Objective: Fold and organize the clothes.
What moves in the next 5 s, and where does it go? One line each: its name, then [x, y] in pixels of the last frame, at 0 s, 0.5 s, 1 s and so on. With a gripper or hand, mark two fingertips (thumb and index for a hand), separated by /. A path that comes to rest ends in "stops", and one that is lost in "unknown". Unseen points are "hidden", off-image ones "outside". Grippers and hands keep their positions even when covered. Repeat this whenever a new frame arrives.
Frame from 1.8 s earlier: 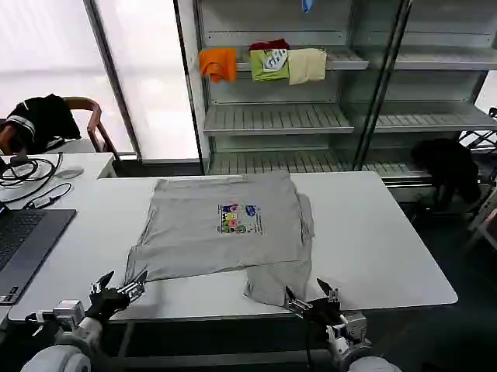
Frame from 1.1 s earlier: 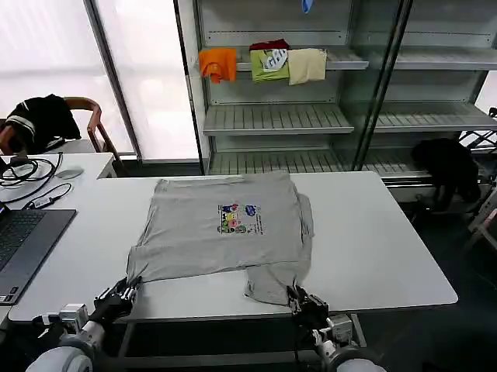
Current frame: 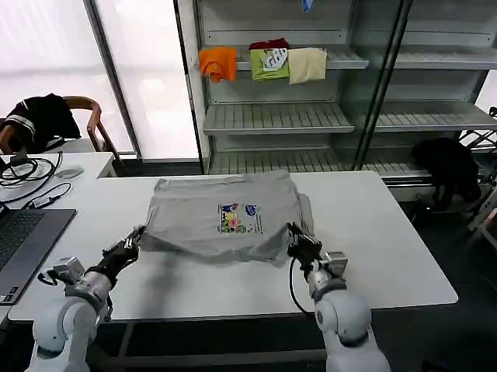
gray printed shirt: [227, 219] [226, 211] [226, 208] [226, 208] [226, 208] [226, 208] [230, 209] [231, 214] [233, 226] [235, 245] [235, 255]
human hand on the right: outside outside outside [437, 177]/[443, 186] [355, 146]/[361, 153] [242, 141]/[247, 149] [160, 131]/[163, 139] outside outside outside outside
robot's left gripper: [141, 224]/[141, 224] [144, 212]/[145, 212] [137, 215]/[158, 210] [132, 215]/[154, 211] [137, 230]/[160, 229] [152, 235]/[152, 235] [151, 239]/[151, 239] [146, 241]/[146, 241] [137, 260]/[137, 260] [132, 282]/[132, 282] [109, 289]/[140, 286]
robot's right gripper: [288, 208]/[288, 208] [288, 193]/[288, 193] [280, 187]/[302, 185] [279, 191]/[302, 188] [291, 213]/[314, 210] [308, 226]/[308, 226] [307, 228]/[307, 228] [306, 233]/[306, 233] [317, 253]/[317, 253] [324, 281]/[324, 281] [312, 285]/[340, 282]

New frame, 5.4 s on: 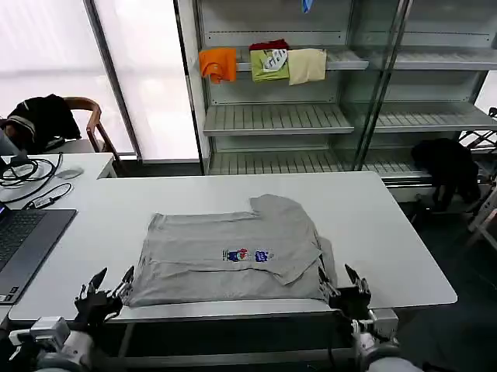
gray printed shirt: [235, 256] [235, 256] [235, 256] [235, 255] [234, 255] [232, 252] [230, 252] [229, 258] [228, 262] [228, 265] [228, 267]
robot's left gripper: [104, 265]/[137, 262] [132, 216]/[159, 216] [152, 207]/[175, 208] [153, 212]/[173, 213] [162, 215]/[162, 215] [161, 213]/[161, 213] [156, 205]/[156, 205] [152, 221]/[152, 221] [147, 235]/[148, 235] [146, 243]/[147, 243] [144, 240]/[144, 240]
robot's right gripper: [314, 248]/[344, 245] [288, 198]/[313, 195] [286, 196]/[308, 194] [288, 197]/[299, 196] [289, 201]/[289, 201] [287, 194]/[287, 194] [282, 191]/[282, 191] [294, 208]/[294, 208] [295, 228]/[295, 228] [298, 241]/[298, 241] [300, 242]/[300, 242]

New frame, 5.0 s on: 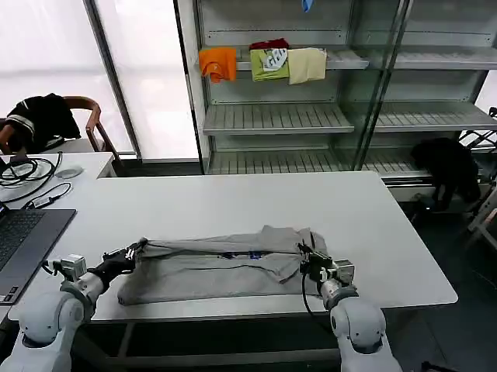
gray printed shirt: [228, 267] [228, 268] [228, 269] [228, 269] [228, 269] [218, 267] [187, 263] [155, 260] [168, 260] [179, 261] [181, 262]
human hand on the left: outside outside outside outside outside outside [37, 135]/[33, 143] [54, 130]/[48, 136] [120, 124]/[114, 129] [189, 142]/[183, 150] [276, 161]/[270, 170]
robot's left gripper: [144, 240]/[144, 240] [132, 243]/[156, 247] [125, 244]/[150, 247] [131, 257]/[139, 256] [142, 261]/[142, 261] [141, 257]/[141, 257] [76, 238]/[76, 238] [63, 216]/[63, 216] [141, 218]/[141, 218] [183, 226]/[183, 226] [191, 225]/[217, 234]
robot's right gripper: [300, 242]/[300, 242] [289, 248]/[313, 243] [299, 231]/[324, 228] [308, 193]/[335, 193] [309, 192]/[336, 193] [310, 198]/[337, 198] [312, 203]/[338, 204] [314, 213]/[340, 214] [315, 220]/[340, 221] stops

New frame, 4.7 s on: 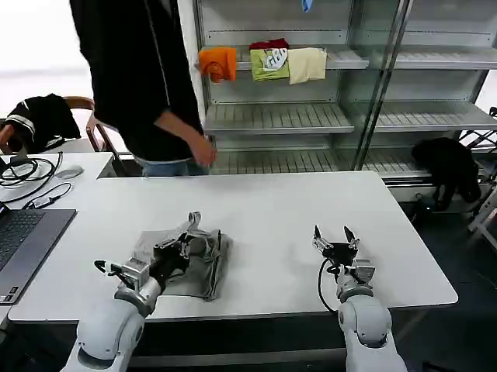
gray printed shirt: [181, 262] [181, 263] [181, 263] [181, 263] [181, 263] [181, 263] [178, 262] [167, 259] [140, 247] [71, 225] [119, 245]
human hand on the left: [215, 156]/[210, 166] [316, 165]/[310, 174] [376, 180]/[369, 187] outside outside outside outside outside outside outside outside
robot's left gripper: [179, 226]/[206, 235] [195, 222]/[223, 231] [158, 222]/[186, 227] [115, 247]/[142, 247] [133, 258]/[134, 258] [143, 261]/[143, 261] [141, 258]/[141, 258] [130, 245]/[130, 245] [112, 225]/[112, 225] [56, 194]/[56, 194] [131, 225]/[132, 225]
robot's right gripper: [317, 223]/[342, 223] [310, 223]/[335, 222] [285, 223]/[311, 220] [262, 232]/[288, 225] [257, 235]/[283, 228] [244, 240]/[271, 228] [237, 242]/[262, 225] [273, 220]/[301, 213] [308, 225]/[334, 224] [305, 223]/[332, 221] [303, 225]/[330, 221]

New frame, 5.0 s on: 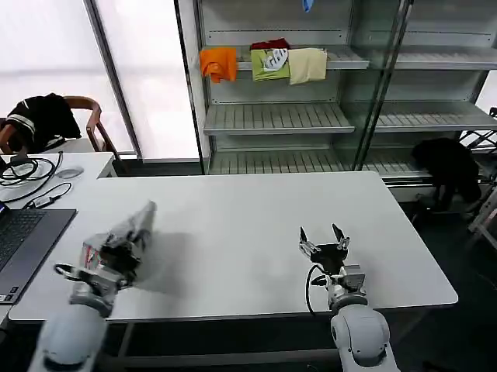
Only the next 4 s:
gray printed shirt: [119, 245] [177, 261] [187, 262] [189, 262] [189, 262] [201, 261] [221, 259] [233, 258] [235, 258]
robot's left gripper: [131, 225]/[132, 225] [205, 244]/[230, 258] [217, 223]/[247, 234] [125, 200]/[156, 205] [80, 213]/[111, 213] [72, 218]/[103, 217] [90, 229]/[119, 227] [105, 232]/[132, 230] [115, 234]/[142, 231]
robot's right gripper: [303, 225]/[330, 221] [295, 225]/[322, 221] [253, 232]/[277, 228] [220, 257]/[244, 254] [225, 265]/[225, 265] [235, 259]/[235, 259] [257, 248]/[257, 248] [267, 250]/[291, 247] [316, 237]/[343, 230]

